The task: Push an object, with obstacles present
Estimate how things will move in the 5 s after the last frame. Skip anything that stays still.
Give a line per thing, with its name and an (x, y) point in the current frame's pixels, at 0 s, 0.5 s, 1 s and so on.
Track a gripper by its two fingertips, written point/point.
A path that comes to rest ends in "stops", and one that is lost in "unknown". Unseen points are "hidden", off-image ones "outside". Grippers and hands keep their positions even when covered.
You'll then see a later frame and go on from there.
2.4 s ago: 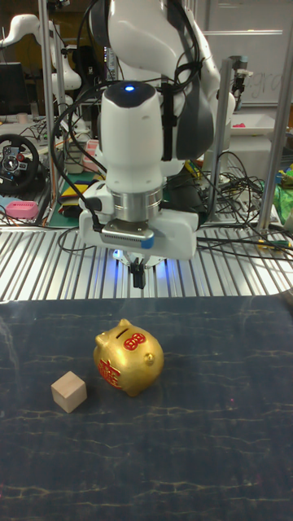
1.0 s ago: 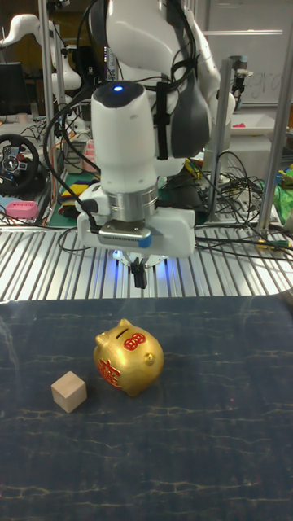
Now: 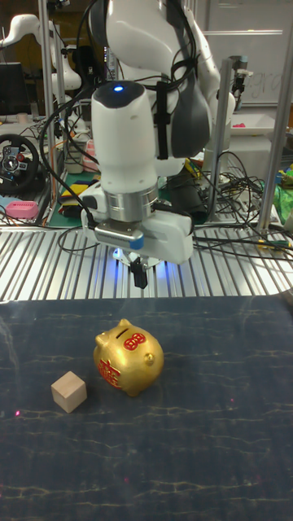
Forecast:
robot gripper: (138, 286)/(143, 288) (134, 291)/(139, 293) (113, 311)/(118, 313) (85, 332)/(91, 334) (67, 348)/(72, 350) (64, 355)/(69, 357) (60, 362)/(65, 364) (57, 366)/(62, 368) (53, 365)/(58, 367) (50, 365)/(54, 367) (50, 367)/(54, 369)

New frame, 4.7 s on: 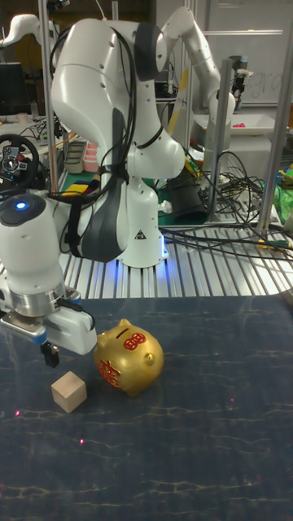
robot gripper: (49, 364)/(54, 367) (50, 369)/(55, 371) (51, 373)/(56, 375) (53, 377)/(57, 379) (54, 380)/(59, 382) (54, 380)/(59, 382) (53, 379)/(58, 381) stops

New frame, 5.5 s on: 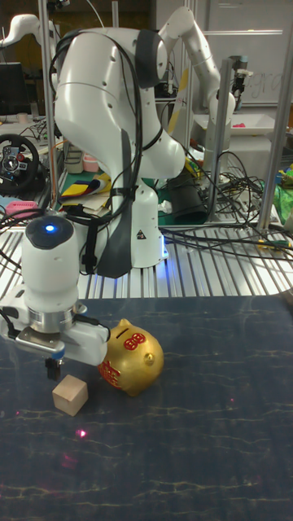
wooden cube: (70, 395) (70, 395) (70, 394) (69, 394) (70, 395) (72, 396) (78, 398) (84, 401) (94, 405) (112, 412) (131, 419)
robot gripper: (50, 378)/(55, 380) (50, 382)/(55, 383) (49, 384)/(54, 386) (49, 384)/(54, 386) (50, 382)/(55, 384) (52, 381)/(57, 383) (59, 384)/(64, 386) (66, 388)/(71, 390) (77, 391)/(81, 393) (96, 396)/(101, 399) (116, 401)/(120, 404)

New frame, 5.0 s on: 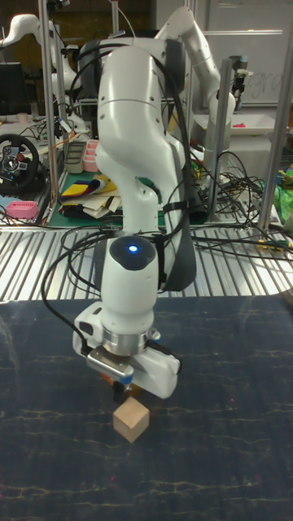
wooden cube: (131, 419) (134, 421) (136, 422) (139, 423) (139, 423) (139, 423) (145, 422) (160, 419) (175, 416) stops
robot gripper: (116, 401)/(120, 404) (115, 402)/(120, 405) (115, 403)/(119, 406) (114, 404)/(118, 407) (114, 410)/(117, 414) (113, 417)/(116, 420) (120, 418)/(122, 422) (137, 413)/(139, 417) (155, 407)/(156, 412) (154, 411)/(155, 415) (153, 415)/(154, 419)

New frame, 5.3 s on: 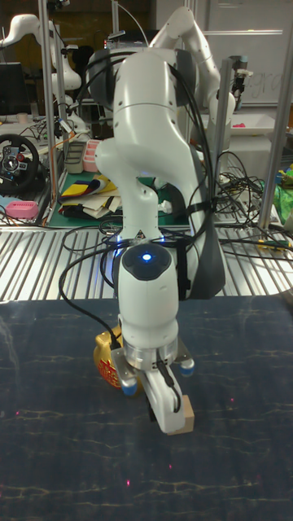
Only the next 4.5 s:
wooden cube: (177, 415) (177, 415) (177, 415) (179, 415) (182, 415) (185, 416) (189, 415) (194, 414) (200, 414) (203, 413)
robot gripper: (152, 418)/(153, 422) (155, 414)/(156, 419) (155, 414)/(157, 418) (158, 414)/(160, 418) (163, 415)/(165, 419) (168, 415)/(171, 419) (172, 414)/(175, 418) (180, 411)/(183, 414) (199, 401)/(202, 405) (207, 397)/(210, 402)

